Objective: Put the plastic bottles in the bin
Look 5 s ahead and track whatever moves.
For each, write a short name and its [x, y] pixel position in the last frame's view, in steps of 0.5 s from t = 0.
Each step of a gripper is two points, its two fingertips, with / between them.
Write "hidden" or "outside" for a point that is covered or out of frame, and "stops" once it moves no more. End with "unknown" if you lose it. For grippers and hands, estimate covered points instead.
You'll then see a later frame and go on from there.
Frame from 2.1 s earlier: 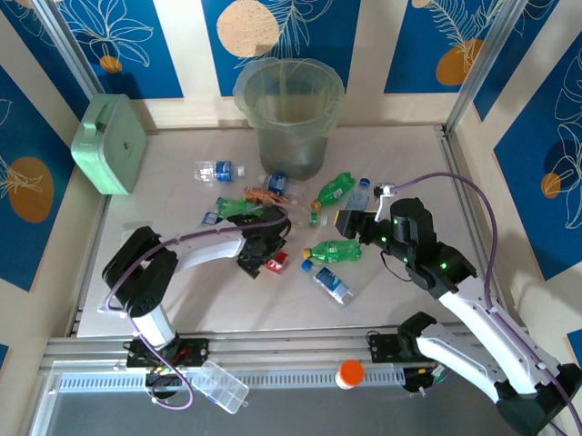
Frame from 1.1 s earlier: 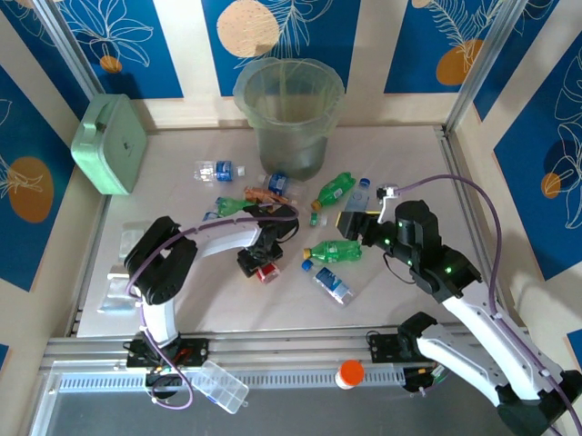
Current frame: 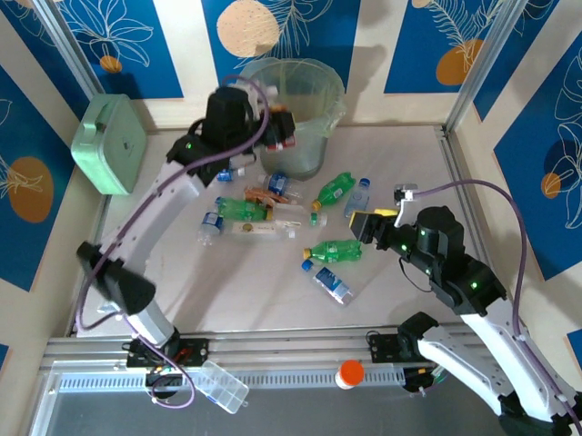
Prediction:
clear bottle with red label: [280, 130] [288, 104] [294, 87] hidden hidden hidden hidden hidden hidden hidden hidden
clear bottle with blue cap and blue label: [329, 282] [329, 282] [329, 282] [329, 282] [329, 282] [329, 282] [329, 282] [328, 285] [327, 287] [323, 279] [315, 256]
robot's left gripper: [275, 126]/[291, 122] [289, 74]/[299, 67] [292, 91]/[305, 80] [291, 90]/[307, 79] [290, 64]/[309, 55] [250, 142]/[272, 133] [227, 197]/[253, 191] [230, 202]/[256, 200] [231, 208]/[257, 206] [236, 209]/[261, 209] [273, 210]/[284, 218]
robot's right gripper: [355, 212]/[377, 211] [353, 211]/[375, 209] [352, 209]/[374, 209] [352, 208]/[373, 208] [350, 208]/[370, 208] [335, 231]/[355, 231] [317, 272]/[343, 267] [315, 292]/[339, 282] [321, 296]/[338, 289] [315, 286]/[329, 279] [306, 255]/[315, 248]

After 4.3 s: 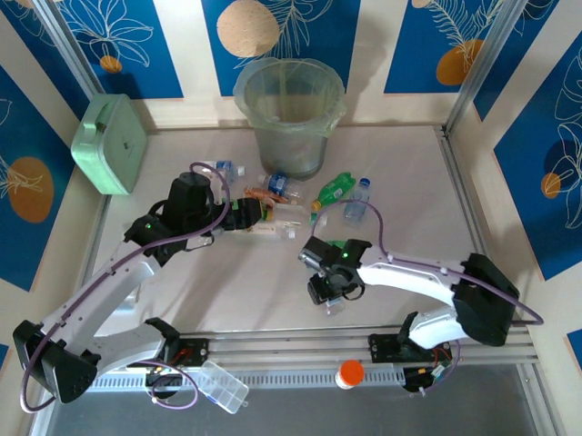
clear bottle with blue cap and blue label: [326, 289] [318, 265] [310, 242] [306, 232] [305, 229] [305, 210] [296, 139] [286, 67] [301, 86] [306, 97] hidden
robot's left gripper: [234, 209]/[259, 208] [260, 207]/[277, 211] [290, 214]/[295, 226] [303, 211]/[303, 221] [307, 216]/[306, 223] [311, 196]/[312, 202] [290, 100]/[297, 99] [275, 59]/[283, 53] [291, 85]/[301, 78] [291, 91]/[309, 84] [277, 80]/[297, 71]
robot's right gripper: [320, 295]/[336, 288] [307, 268]/[318, 260] [306, 245]/[312, 237] [304, 242]/[306, 235] [304, 241]/[306, 233] [316, 239]/[328, 224] [338, 226]/[361, 215] [348, 223]/[375, 212] stops

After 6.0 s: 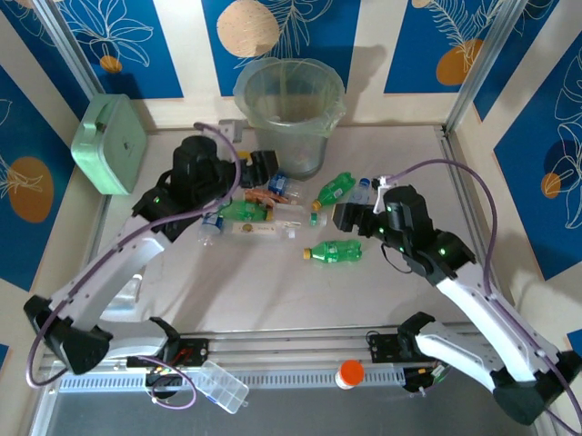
pale blue bottle with blue cap: [357, 201] [357, 201] [359, 202] [361, 204] [360, 202] [335, 166] [308, 105] [297, 83] [293, 92] [291, 103] [289, 128]
robot's left gripper: [249, 154]/[274, 154] [236, 191]/[262, 195] [241, 196]/[264, 196] [241, 192]/[263, 191] [243, 191]/[264, 190] [229, 181]/[254, 184] [224, 185]/[250, 188] [222, 185]/[247, 187] [224, 187]/[248, 187] [222, 186]/[246, 186] [220, 185]/[244, 185]
robot's right gripper: [340, 208]/[370, 209] [353, 196]/[381, 206] [350, 202]/[375, 208] [355, 205]/[371, 208] [359, 201]/[376, 204] [327, 182]/[345, 182] [298, 106]/[314, 105] [298, 73]/[312, 75] [278, 99]/[293, 99] [274, 105]/[294, 106] [277, 84]/[299, 83]

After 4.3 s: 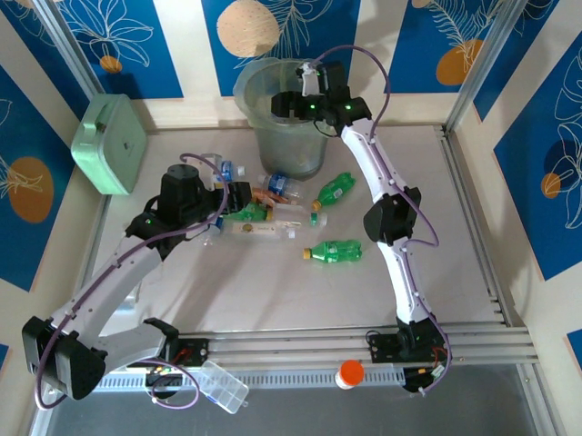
pale blue bottle with blue cap: [292, 99] [290, 115] [288, 134] stops
green bottle with yellow cap: [335, 252] [335, 252] [335, 252] [335, 252] [335, 252] [335, 252] [335, 251] [336, 249] [334, 224] [329, 150] [321, 100]
robot's left gripper: [223, 186]/[247, 186] [221, 186]/[245, 185] [218, 186]/[243, 185] [213, 184]/[238, 183] [213, 186]/[238, 184] [217, 187]/[241, 185] [218, 187]/[242, 185] [221, 187]/[244, 185] [231, 202]/[249, 197] [226, 207]/[244, 203] [218, 204]/[239, 202]
robot's right gripper: [274, 106]/[294, 106] [274, 101]/[294, 101] [281, 68]/[306, 64] [292, 168]/[317, 163] [349, 233]/[365, 251] [343, 235]/[354, 261] [338, 241]/[347, 262] [339, 242]/[347, 259] [335, 210]/[345, 223] [328, 134]/[339, 143] [314, 51]/[325, 61]

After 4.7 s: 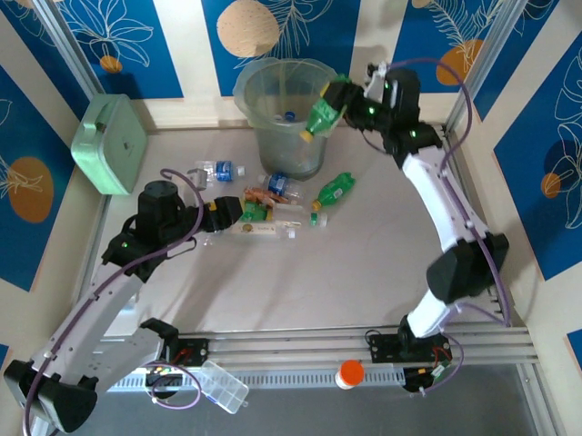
green bottle with yellow cap: [327, 107] [316, 94] [296, 94] [280, 113] [276, 123] stops
green bottle with yellow cap: [335, 190] [335, 190] [335, 190] [335, 190] [335, 190] [335, 190] [335, 190] [335, 190] [335, 191] [336, 191] [345, 182]
robot's left gripper: [221, 205]/[241, 202] [219, 204]/[241, 202] [221, 205]/[242, 202] [220, 204]/[242, 202] [217, 203]/[240, 201] [218, 206]/[238, 204] [220, 222]/[239, 216] stops
robot's right gripper: [324, 94]/[334, 104] [314, 66]/[323, 75] [291, 75]/[301, 83] [274, 87]/[291, 95] [280, 74]/[297, 80] [293, 69]/[313, 71] [333, 140]/[350, 149] [334, 172]/[354, 191] [332, 179]/[348, 198] [335, 184]/[344, 197] [347, 181]/[354, 194]

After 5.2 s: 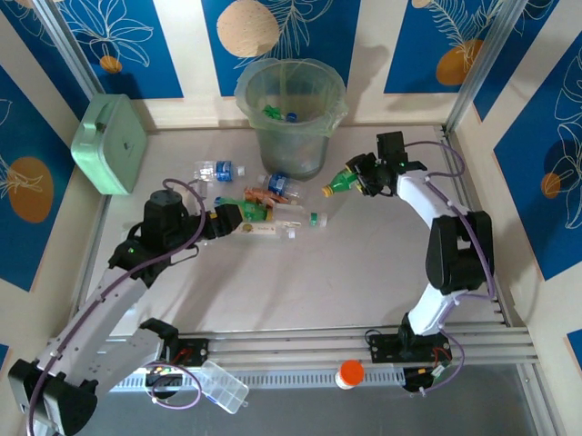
green bottle with yellow cap: [348, 178] [351, 140] [321, 64] [299, 79] [302, 95] [300, 117] stops
robot's left gripper: [221, 216]/[240, 211] [218, 204]/[238, 202] [219, 206]/[240, 204] [221, 207]/[242, 205] [222, 207]/[243, 205] [219, 204]/[241, 202] [208, 205]/[232, 202] [185, 211]/[215, 194] [179, 210]/[198, 180] [190, 180]/[200, 151] [203, 180]/[212, 154]
robot's right gripper: [351, 169]/[359, 183] [351, 129]/[361, 139] [319, 55]/[331, 63] [296, 73]/[310, 78] [292, 74]/[318, 81] [292, 73]/[317, 79] [300, 39]/[335, 43] [310, 125]/[348, 125] [324, 191]/[356, 196] [339, 205]/[370, 208] [339, 210]/[370, 214]

